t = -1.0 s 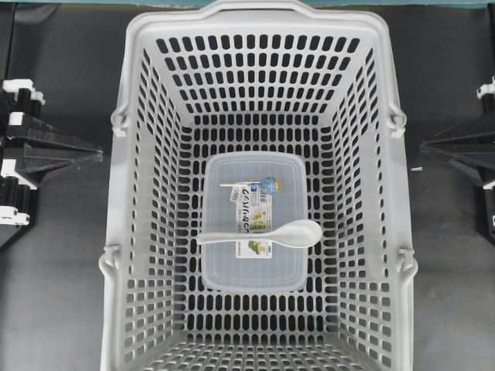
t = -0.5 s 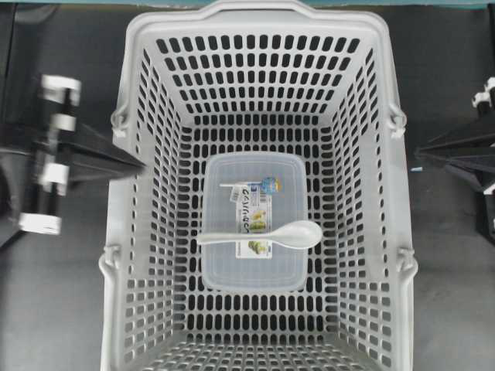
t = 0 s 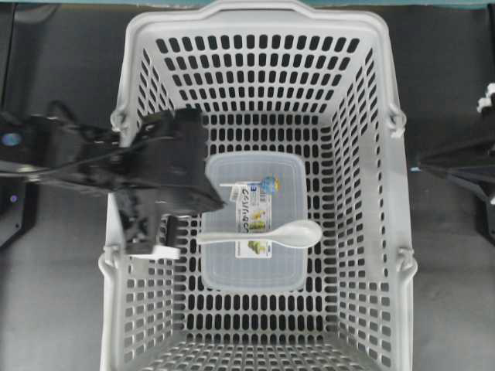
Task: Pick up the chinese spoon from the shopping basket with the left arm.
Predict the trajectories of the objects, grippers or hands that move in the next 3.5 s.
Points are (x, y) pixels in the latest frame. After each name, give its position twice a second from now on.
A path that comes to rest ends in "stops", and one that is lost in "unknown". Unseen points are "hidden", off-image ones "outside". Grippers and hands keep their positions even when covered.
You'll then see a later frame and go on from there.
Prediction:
white chinese spoon: (272, 235) (272, 235) (272, 235) (274, 233) (285, 224) (290, 212) stops
robot's left gripper: (212, 201) (242, 212) (247, 234) (251, 236) (261, 228) (254, 204) stops
robot's right gripper: (445, 162) (453, 160) (458, 158) stops

